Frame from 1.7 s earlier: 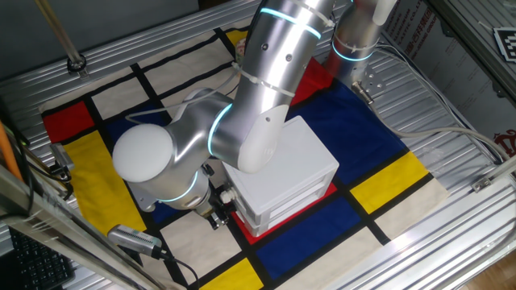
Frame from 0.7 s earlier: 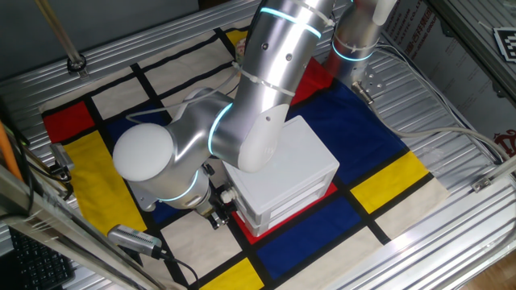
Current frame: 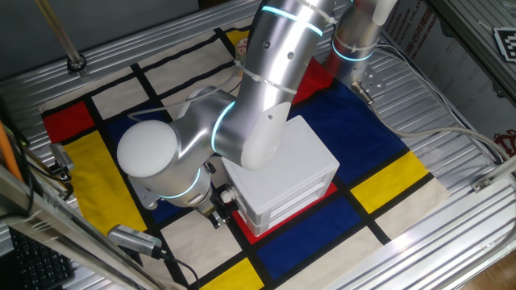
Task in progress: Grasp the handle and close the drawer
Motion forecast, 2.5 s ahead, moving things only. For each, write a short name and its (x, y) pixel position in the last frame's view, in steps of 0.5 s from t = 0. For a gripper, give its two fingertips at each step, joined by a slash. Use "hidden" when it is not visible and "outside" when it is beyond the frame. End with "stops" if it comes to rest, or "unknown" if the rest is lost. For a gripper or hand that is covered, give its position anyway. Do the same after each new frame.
robot gripper: (232, 211)/(229, 205) (231, 223)/(221, 201) (226, 236)/(209, 192) (219, 236)/(200, 190) (209, 234)/(190, 188) (208, 234)/(189, 188)

